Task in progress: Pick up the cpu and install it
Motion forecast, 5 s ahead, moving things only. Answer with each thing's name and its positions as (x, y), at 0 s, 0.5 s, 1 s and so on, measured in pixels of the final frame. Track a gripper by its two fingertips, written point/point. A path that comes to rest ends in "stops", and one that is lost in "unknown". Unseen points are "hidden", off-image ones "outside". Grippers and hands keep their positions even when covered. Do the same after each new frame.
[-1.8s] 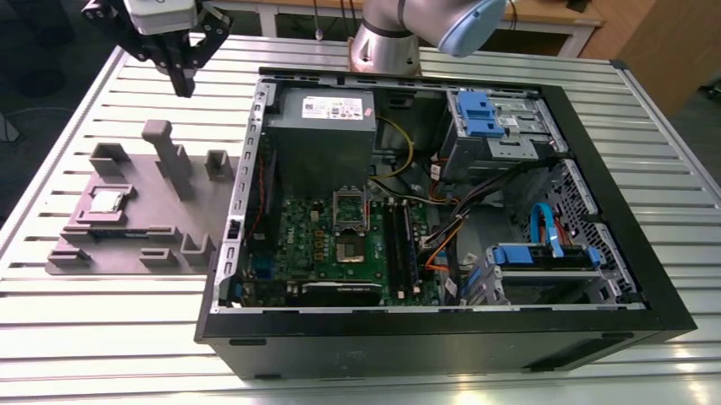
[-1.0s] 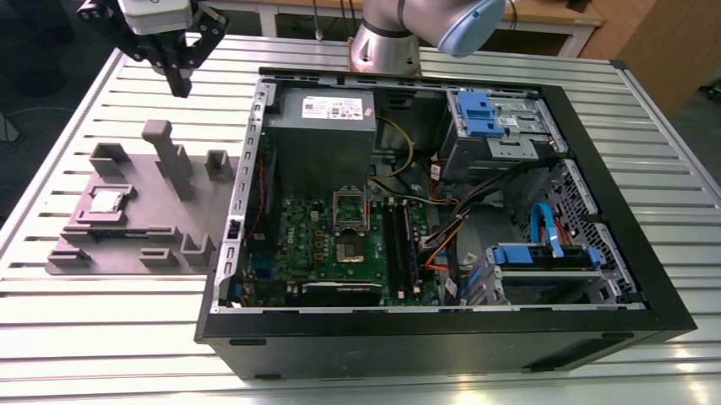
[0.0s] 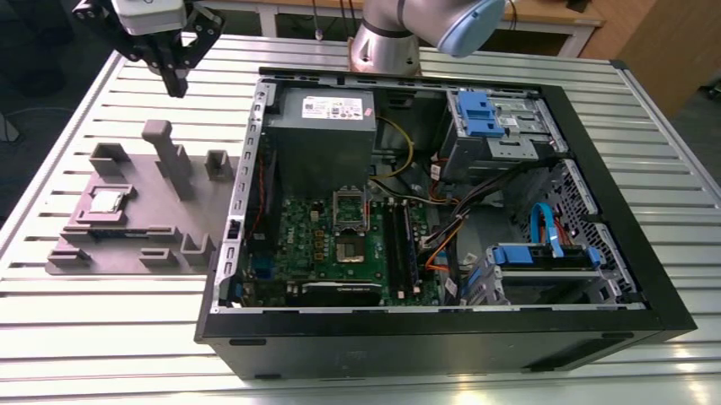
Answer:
gripper: (180, 99)/(179, 99) (178, 99)/(178, 99) (178, 99)/(178, 99) (176, 99)/(176, 99) (175, 99)/(175, 99) (173, 99)/(173, 99) (169, 99)/(168, 99) (165, 99)/(165, 99) (164, 99)/(164, 99) stops

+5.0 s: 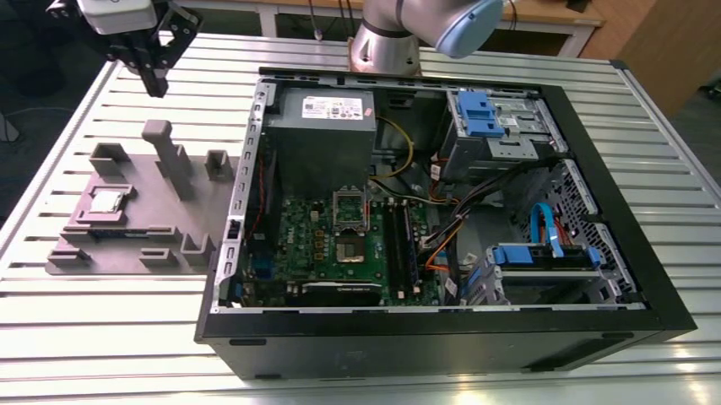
gripper: (159, 99)/(159, 99) (156, 99)/(156, 99) (152, 99)/(152, 99) (148, 99)/(148, 99) (143, 99)/(143, 99) (139, 99)/(139, 99) (136, 99)/(136, 99) (132, 99)/(132, 99) stops

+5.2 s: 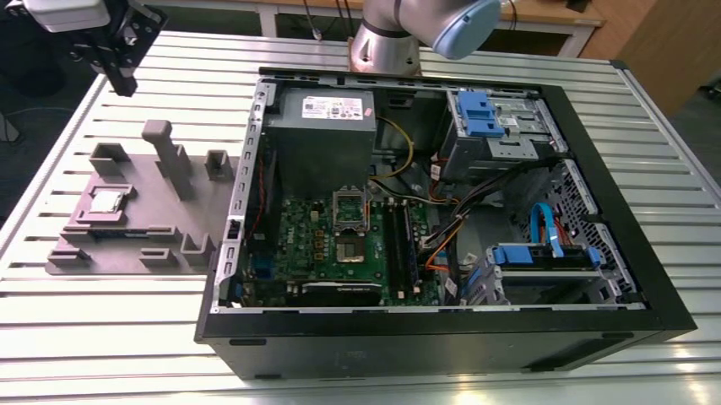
gripper: (128, 99)/(128, 99) (126, 98)/(126, 98) (124, 98)/(124, 98) (121, 98)/(121, 98) (119, 98)/(119, 98) (117, 98)/(117, 98) (116, 98)/(116, 98) (116, 98)/(116, 98) (113, 98)/(113, 98) (98, 98)/(98, 98) (77, 98)/(77, 98)

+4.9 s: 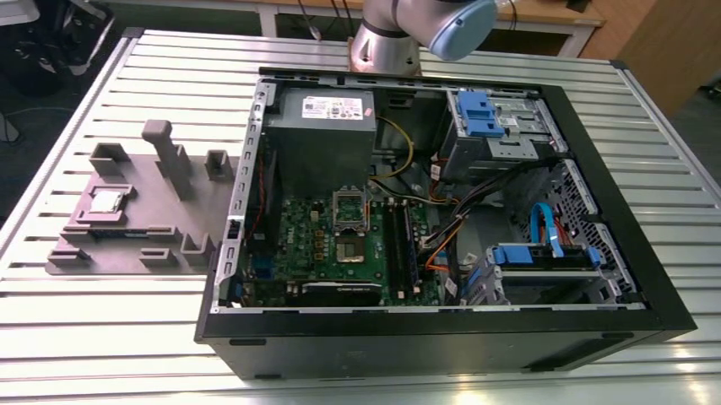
gripper: (81, 98)/(81, 98) (60, 97)/(60, 97) (50, 97)/(49, 97) (44, 97)/(43, 97) (43, 97)/(43, 97) (43, 97)/(42, 97) (47, 98)/(38, 97) (55, 98)/(29, 96) (62, 98)/(19, 94) (65, 100)/(15, 96) (65, 102)/(15, 99)

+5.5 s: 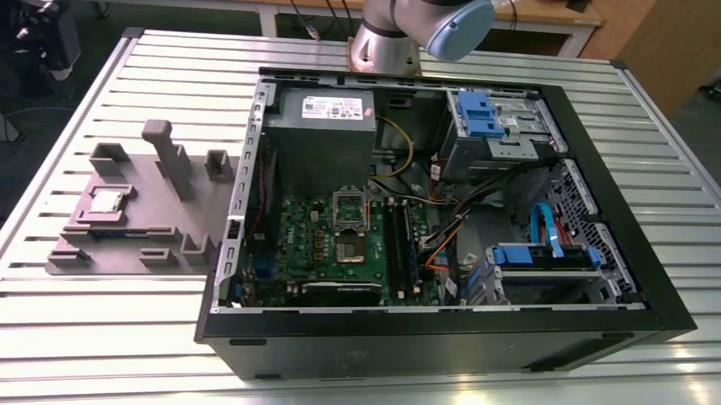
gripper: (66, 103)/(17, 100) (67, 105)/(18, 102) (68, 106)/(18, 103) (68, 108)/(19, 105) (68, 110)/(19, 107) (67, 111)/(18, 109) (67, 113)/(18, 111) (67, 115)/(18, 112) stops

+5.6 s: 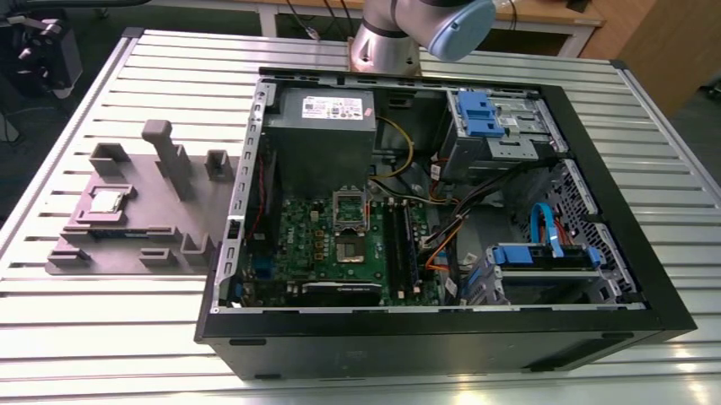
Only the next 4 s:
gripper: (68, 120)/(18, 118) (68, 121)/(19, 119) (68, 122)/(18, 120) (68, 123)/(18, 121) (68, 123)/(19, 121) (68, 126)/(19, 124) (70, 131)/(21, 130) stops

